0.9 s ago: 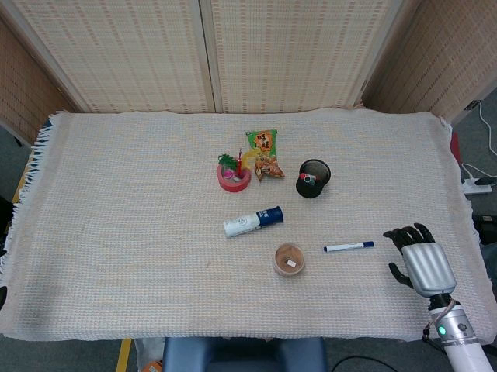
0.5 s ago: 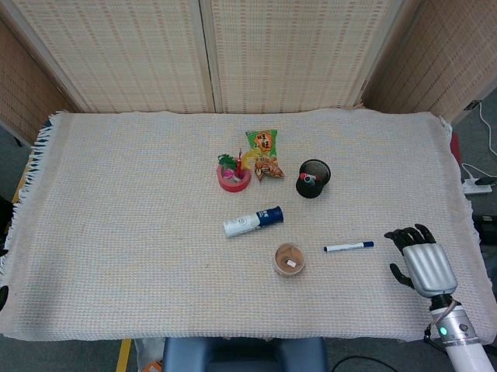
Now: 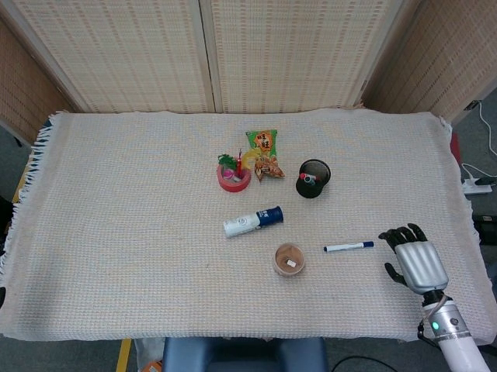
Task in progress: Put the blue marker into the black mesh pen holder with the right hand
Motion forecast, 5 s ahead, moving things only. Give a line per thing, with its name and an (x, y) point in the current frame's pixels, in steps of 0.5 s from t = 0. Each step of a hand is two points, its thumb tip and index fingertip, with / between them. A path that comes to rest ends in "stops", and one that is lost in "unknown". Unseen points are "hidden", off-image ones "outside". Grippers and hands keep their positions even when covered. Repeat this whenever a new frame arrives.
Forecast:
blue-capped white marker: (349, 246) (349, 246) (349, 246) (348, 246) (345, 246) (331, 223) (356, 161) (336, 156) (332, 170) (328, 178) (324, 173)
right robot hand: (386, 264)/(380, 236) (349, 253)/(339, 232) (340, 253)/(330, 236) (338, 252)/(331, 241) (336, 251)/(331, 243) (335, 226)/(334, 217) (362, 165)/(364, 156) (341, 157)/(343, 148) (335, 170)/(337, 163) (330, 181)/(332, 172) (328, 183)/(326, 157)

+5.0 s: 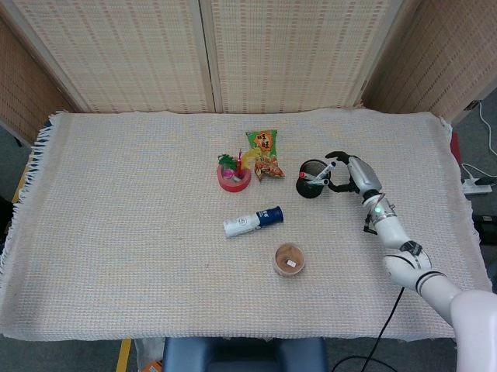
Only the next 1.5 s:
right robot hand: (328, 183)/(326, 157) (332, 182)/(329, 151) (376, 238)/(372, 216) (392, 261)/(388, 242)

